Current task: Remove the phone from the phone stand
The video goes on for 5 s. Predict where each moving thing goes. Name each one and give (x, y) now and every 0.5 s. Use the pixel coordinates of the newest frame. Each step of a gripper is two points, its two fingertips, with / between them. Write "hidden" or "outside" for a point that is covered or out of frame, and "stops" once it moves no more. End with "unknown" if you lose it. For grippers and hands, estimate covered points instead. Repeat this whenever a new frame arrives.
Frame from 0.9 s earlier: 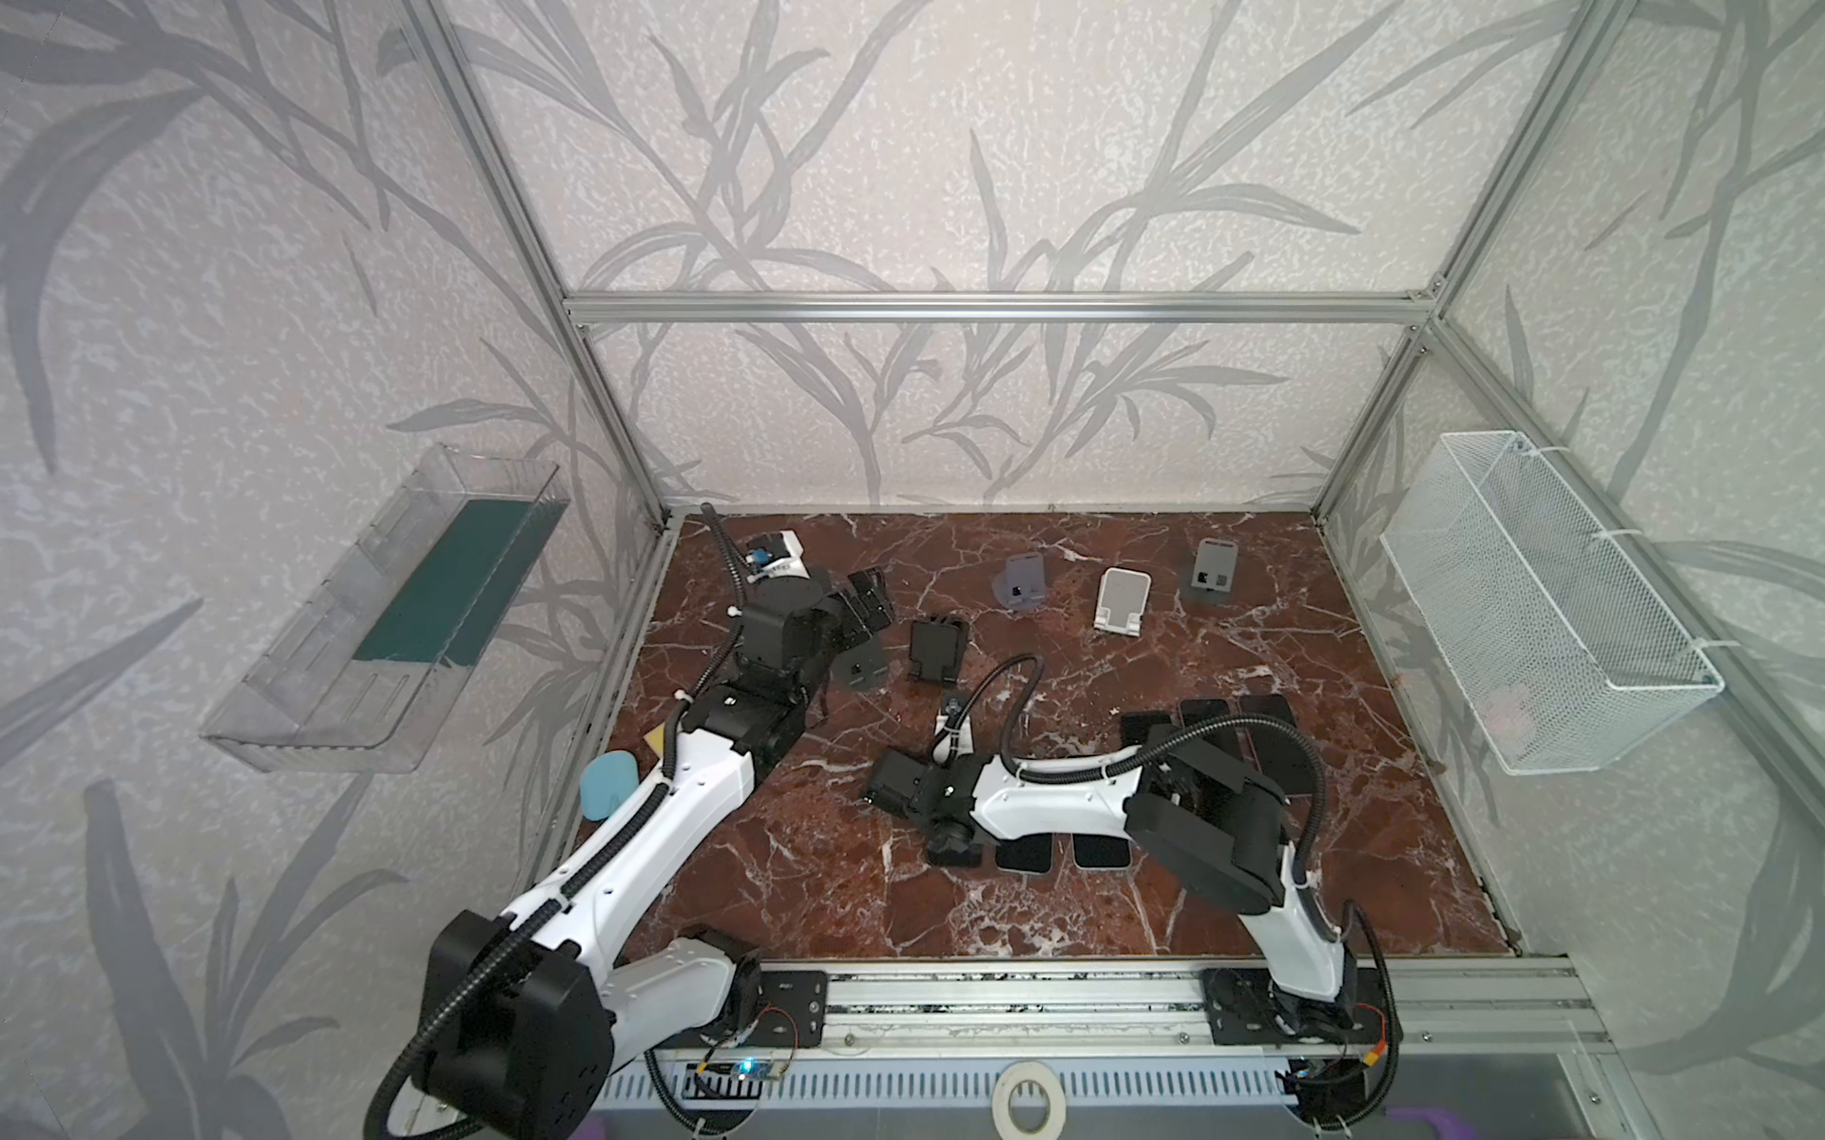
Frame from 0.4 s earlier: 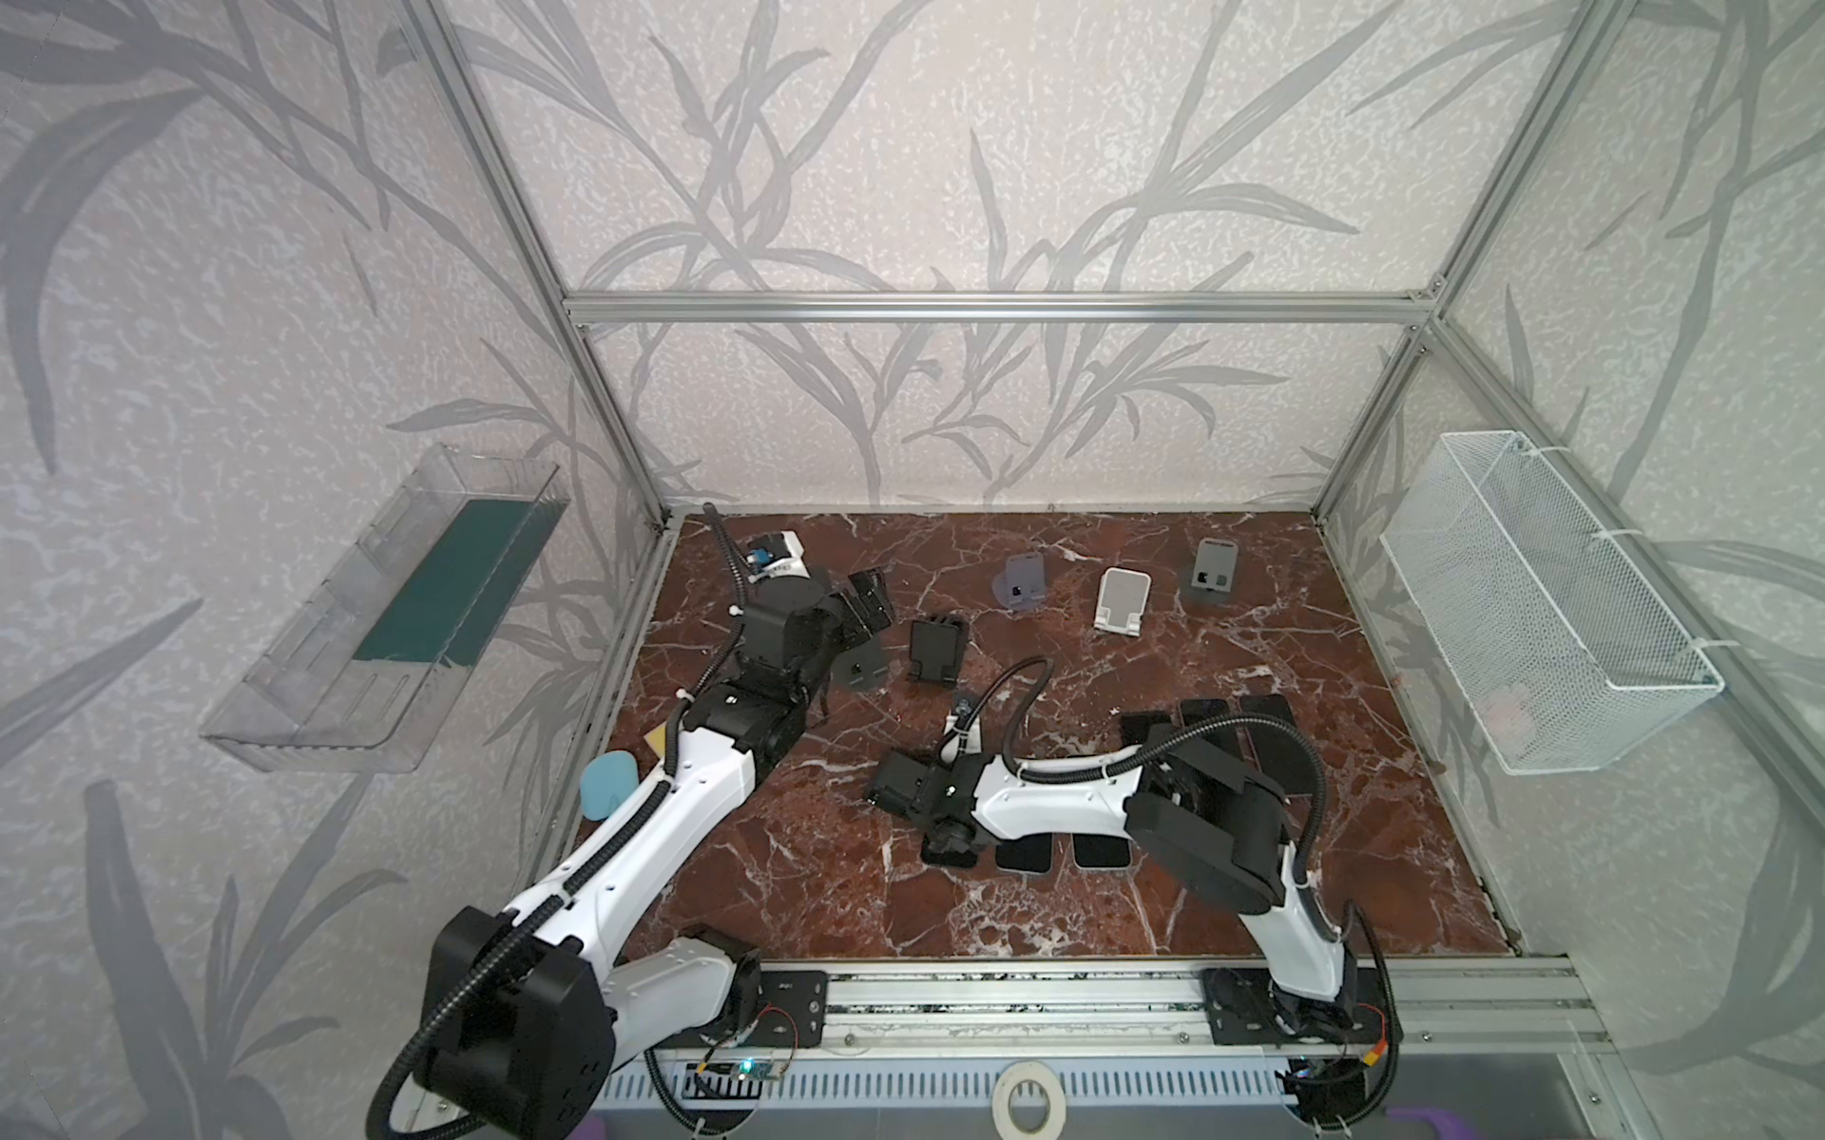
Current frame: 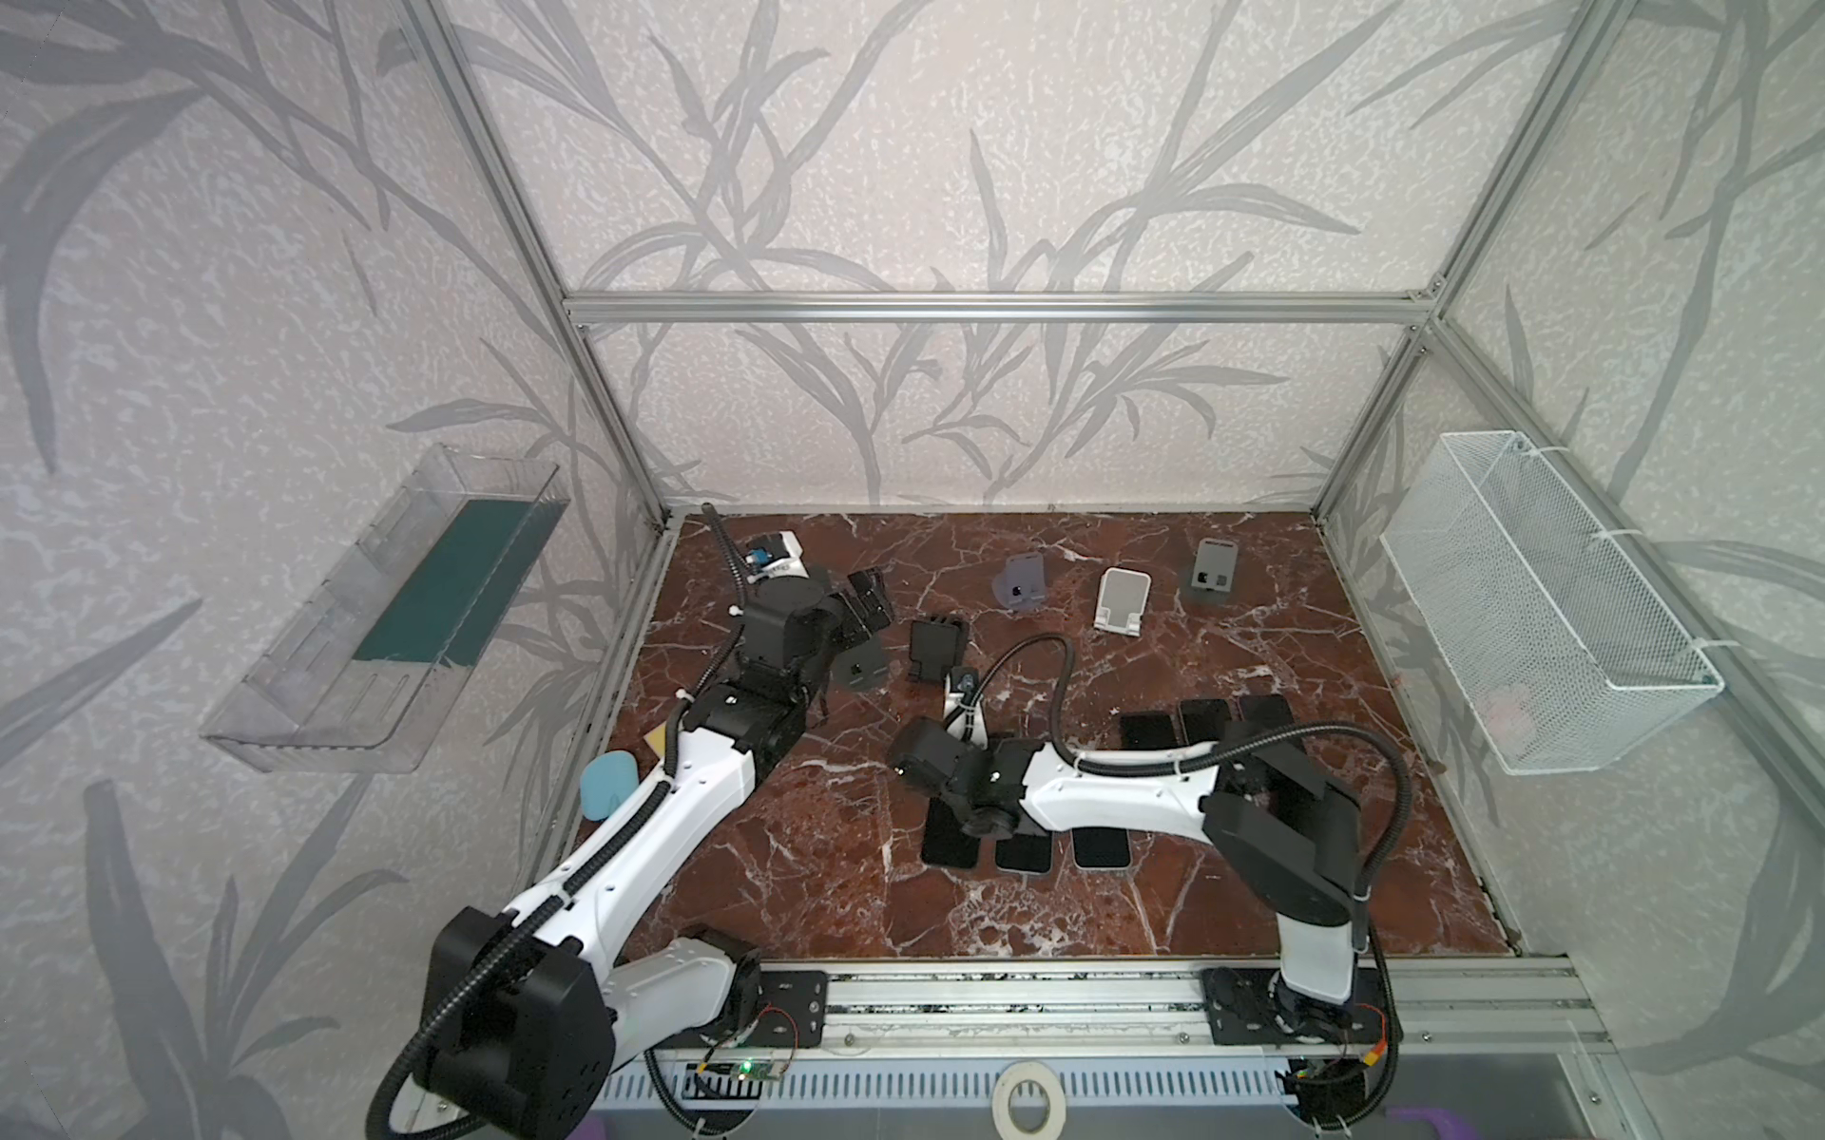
robot's left gripper: (812, 600)/(876, 571) (798, 594)/(866, 568) (734, 595)/(811, 565) (727, 674)/(803, 663) (693, 678)/(766, 663) (715, 666)/(785, 656) stops
robot's right gripper: (917, 741)/(983, 741) (965, 698)/(1039, 665) (1069, 726)/(1142, 684) (1087, 704)/(1162, 666) (1100, 704)/(1176, 664) (1110, 698)/(1182, 660) (1125, 699)/(1191, 661) (1144, 693)/(1213, 671) (1172, 655)/(1245, 646) stops

